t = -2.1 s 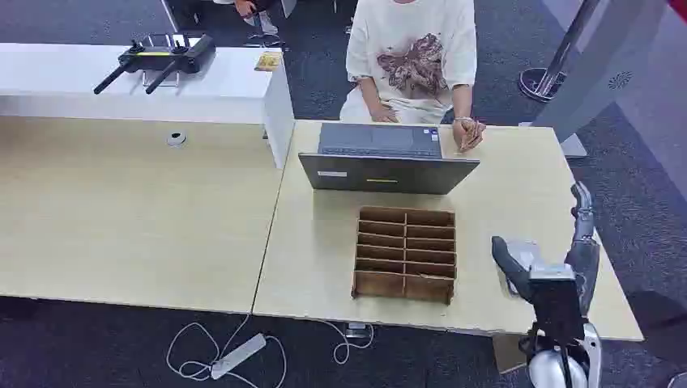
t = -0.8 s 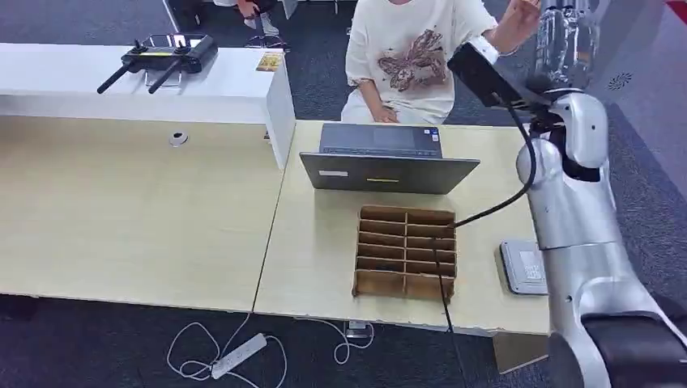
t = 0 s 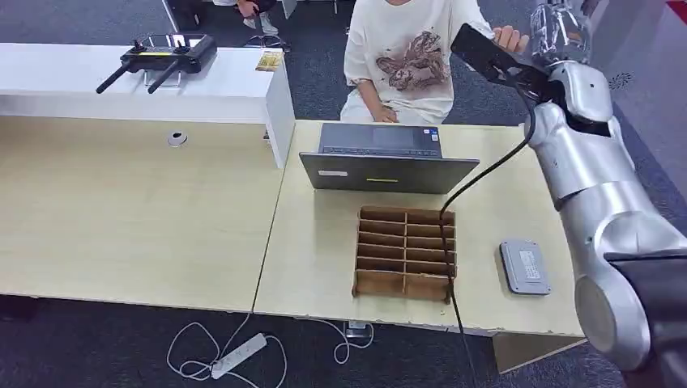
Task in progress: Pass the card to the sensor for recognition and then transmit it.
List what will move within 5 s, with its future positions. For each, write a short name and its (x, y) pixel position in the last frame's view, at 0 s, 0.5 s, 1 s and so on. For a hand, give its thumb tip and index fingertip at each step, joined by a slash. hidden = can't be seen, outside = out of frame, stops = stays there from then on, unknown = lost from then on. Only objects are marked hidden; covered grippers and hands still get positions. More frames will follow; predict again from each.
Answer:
yellow printed card: hidden hidden (537, 36) (536, 32) (537, 41) (554, 89) (576, 137) (568, 184) (559, 214) (562, 244) (553, 255)
robot hand: (499, 38)/(539, 0) (503, 40)/(541, 2) (524, 42)/(531, 23) (526, 38)/(536, 21) (532, 42)/(543, 26) (566, 80)/(583, 73) (590, 131)/(606, 123) (579, 180)/(595, 172) (566, 210)/(582, 201) (570, 239)/(586, 231) (560, 249)/(575, 242)
human hand on the right: (497, 33)/(509, 30) (502, 36)/(514, 32) (516, 36)/(526, 32) (484, 81)/(491, 92) (456, 143)/(462, 152) (458, 139)/(467, 147) (457, 139)/(466, 148) (457, 143)/(464, 152) stops

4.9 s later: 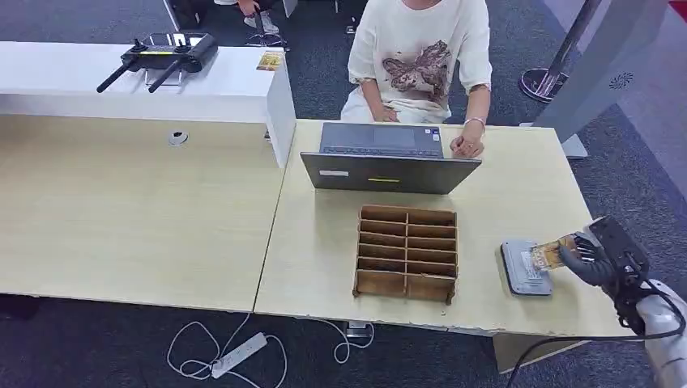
yellow printed card: (555, 254) (542, 260) (539, 266) (540, 266) (530, 265) (525, 251) (529, 220) (541, 171) (552, 127) (538, 89) (504, 68)
robot hand: (561, 249)/(577, 241) (547, 254)/(562, 247) (543, 259)/(558, 253) (542, 260)/(555, 254) (536, 260)/(549, 252) (532, 244)/(546, 237) (538, 214)/(553, 206) (552, 166)/(568, 159) (564, 123)/(582, 117) (546, 90)/(563, 74) (503, 70)/(514, 53)

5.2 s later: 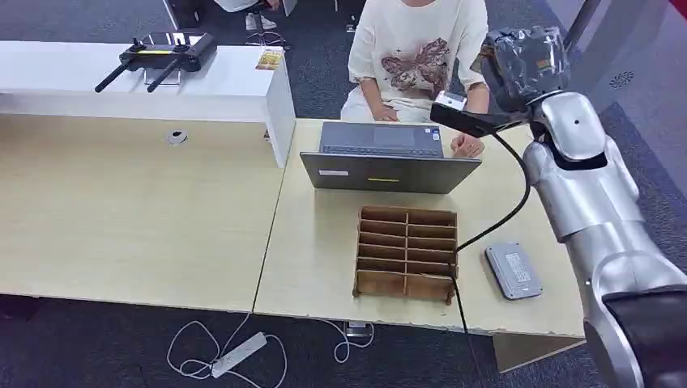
yellow printed card: (491, 59) (486, 56) (485, 56) (488, 64) (486, 72) (496, 116) (501, 149) (500, 155) (500, 153) (497, 148) (492, 145)
robot hand: (485, 62)/(494, 45) (481, 65)/(486, 40) (480, 68)/(486, 40) (482, 74)/(494, 41) (480, 84)/(503, 22) (496, 61)/(534, 6) (542, 71)/(594, 23) (568, 132)/(635, 76) (542, 211)/(614, 148) (520, 255)/(589, 197) (508, 272)/(572, 219)
human hand on the right: (453, 145)/(460, 154) (460, 113)/(468, 123) (470, 87)/(474, 105) (483, 72)/(475, 105) (482, 76)/(475, 104) (489, 117)/(489, 143) (495, 148)/(492, 165) (493, 152)/(490, 165) (494, 151)/(489, 164) (491, 146)/(486, 159) (485, 144)/(484, 157)

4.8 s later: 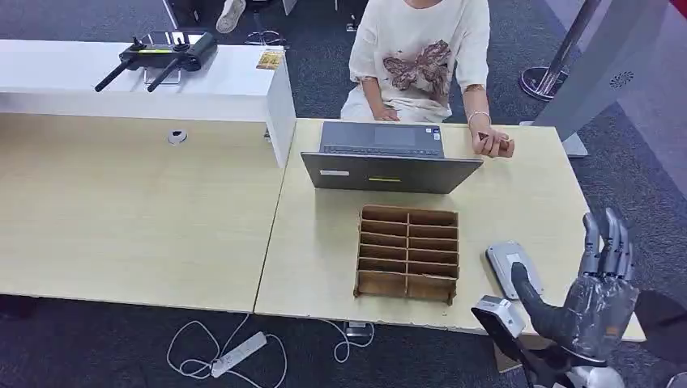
yellow printed card: (493, 140) (492, 151) (491, 151) (490, 152) (490, 153) (489, 153) (488, 151) (483, 154) (472, 154) stops
robot hand: (516, 266)/(588, 217) (496, 282)/(547, 224) (477, 289)/(516, 230) (462, 289)/(492, 232) (448, 288)/(468, 235) (439, 287)/(452, 240) (440, 284)/(447, 255) (440, 286)/(448, 254) (438, 292)/(451, 248) (442, 295)/(456, 252) (444, 298)/(459, 253)
human hand on the left: (395, 109)/(397, 120) (395, 109)/(397, 120) (395, 109)/(397, 120) (395, 109)/(397, 120) (395, 109)/(397, 120) (395, 109)/(397, 120) (395, 109)/(397, 120) (392, 108)/(386, 119) (336, 117)/(317, 123) stops
human hand on the right: (484, 139)/(480, 152) (485, 152)/(489, 165) (482, 151)/(488, 162) (482, 152)/(488, 162) (481, 152)/(488, 163) (481, 152)/(488, 163) (480, 151)/(487, 162) (472, 154)/(482, 162) (460, 154)/(469, 160) stops

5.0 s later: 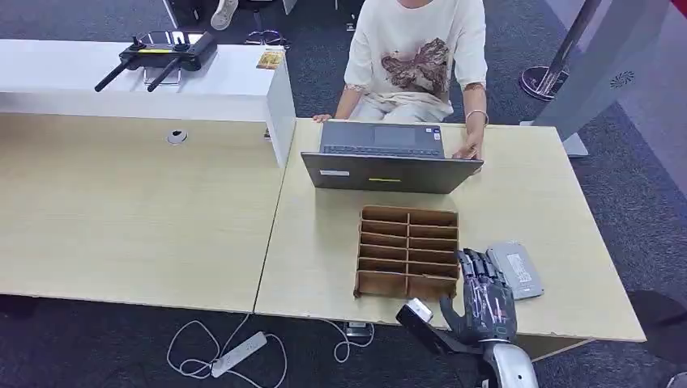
robot hand: (444, 298)/(459, 253) (441, 299)/(454, 257) (437, 301)/(448, 261) (435, 294)/(443, 265) (434, 285)/(439, 268) (432, 283)/(437, 269) (431, 281)/(436, 268) (429, 278)/(435, 267) stops
human hand on the left: (331, 117)/(321, 121) (355, 115)/(350, 122) (379, 113)/(379, 123) (387, 116)/(384, 126) (390, 119)/(384, 129) stops

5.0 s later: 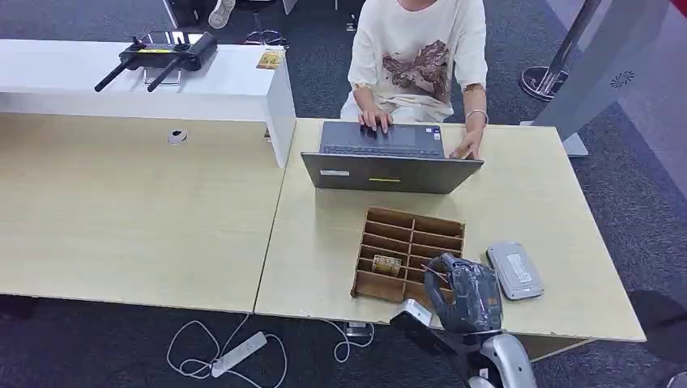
yellow hotel card: (436, 274) (430, 271) (425, 268) (420, 265) (416, 259) (425, 234) (422, 201) (430, 151) (438, 114) (443, 71) (445, 50)
robot hand: (428, 273)/(434, 263) (428, 271)/(433, 260) (428, 268)/(432, 258) (427, 266)/(432, 255) (430, 258)/(436, 248) (438, 233)/(443, 222) (435, 199)/(440, 189) (438, 152)/(444, 139) (445, 111)/(453, 98) (450, 72)/(454, 56) (450, 53)/(448, 33)

